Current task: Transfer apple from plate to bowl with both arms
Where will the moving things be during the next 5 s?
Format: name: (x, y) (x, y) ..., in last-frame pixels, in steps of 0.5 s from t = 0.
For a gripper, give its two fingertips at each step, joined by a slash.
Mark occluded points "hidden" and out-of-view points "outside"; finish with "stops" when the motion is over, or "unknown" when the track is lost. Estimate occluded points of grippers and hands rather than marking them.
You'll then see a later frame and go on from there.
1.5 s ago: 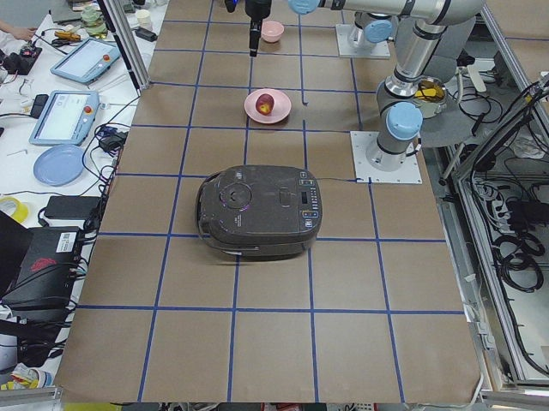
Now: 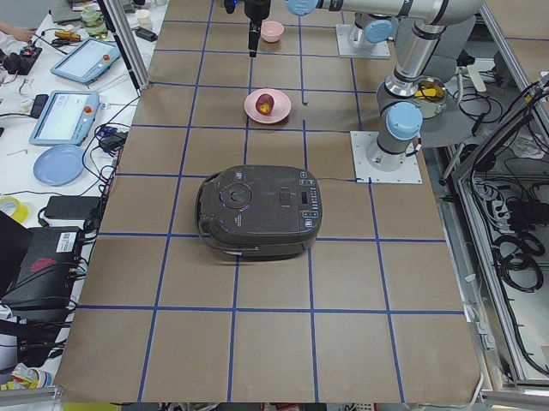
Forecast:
left gripper: (252, 57)/(253, 51) (250, 60)/(251, 54) (248, 62)/(250, 56) (246, 65)/(248, 58) (246, 71)/(247, 64) (253, 85)/(254, 77) (260, 99)/(261, 90) (258, 104)/(259, 95) stops

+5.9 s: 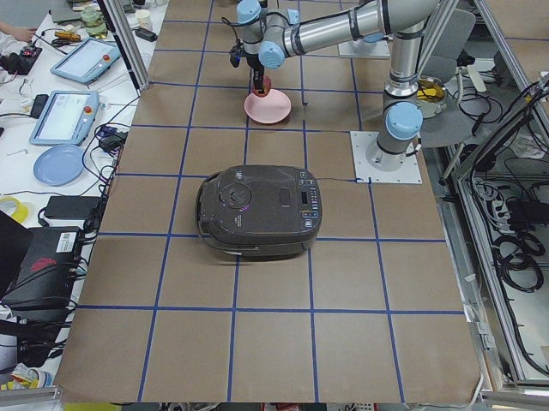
red apple: (262, 86) (266, 82) (265, 72) (264, 62) (263, 52) (259, 47) (259, 48) (262, 54) stops
left gripper: (259, 92)/(260, 83) (262, 88)/(263, 79) (262, 78)/(263, 70) (262, 68)/(262, 59) (262, 58)/(262, 49) (260, 53)/(258, 45) (260, 54)/(258, 46) (263, 60)/(260, 52) (260, 65)/(258, 57) (253, 70)/(253, 62) (249, 68)/(250, 61)
right gripper: (266, 39)/(266, 36) (262, 52)/(262, 48) outside outside outside outside outside outside outside outside outside

